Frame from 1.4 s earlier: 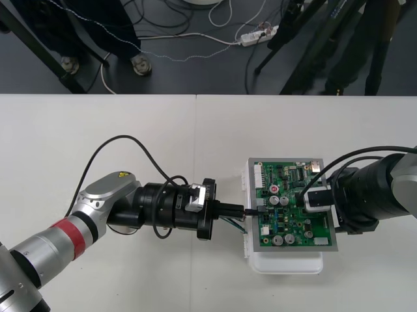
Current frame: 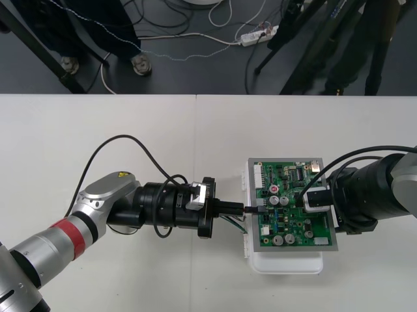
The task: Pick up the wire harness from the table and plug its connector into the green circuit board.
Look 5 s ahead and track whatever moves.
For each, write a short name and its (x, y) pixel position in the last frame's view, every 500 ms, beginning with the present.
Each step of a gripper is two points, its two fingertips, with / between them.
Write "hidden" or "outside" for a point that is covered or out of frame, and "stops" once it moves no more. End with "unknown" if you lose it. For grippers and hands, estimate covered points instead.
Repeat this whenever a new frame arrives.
robot's left gripper: (241, 212)/(241, 211) (241, 211)/(241, 210) (247, 211)/(247, 210) (247, 211)/(247, 210) (239, 222)/(240, 191) (192, 209)/(193, 180) (137, 191)/(142, 160) (101, 159)/(108, 123) (83, 127)/(95, 85) (89, 97)/(102, 47) (91, 96)/(104, 46)
robot's right gripper: (338, 226)/(329, 185) (338, 227)/(329, 186) (339, 229)/(329, 188) (339, 229)/(329, 188) (338, 230)/(328, 188) (340, 230)/(330, 189) (368, 207)/(358, 161) (366, 200)/(352, 147) (354, 190)/(338, 133) (352, 189)/(335, 130) (353, 188)/(336, 129)

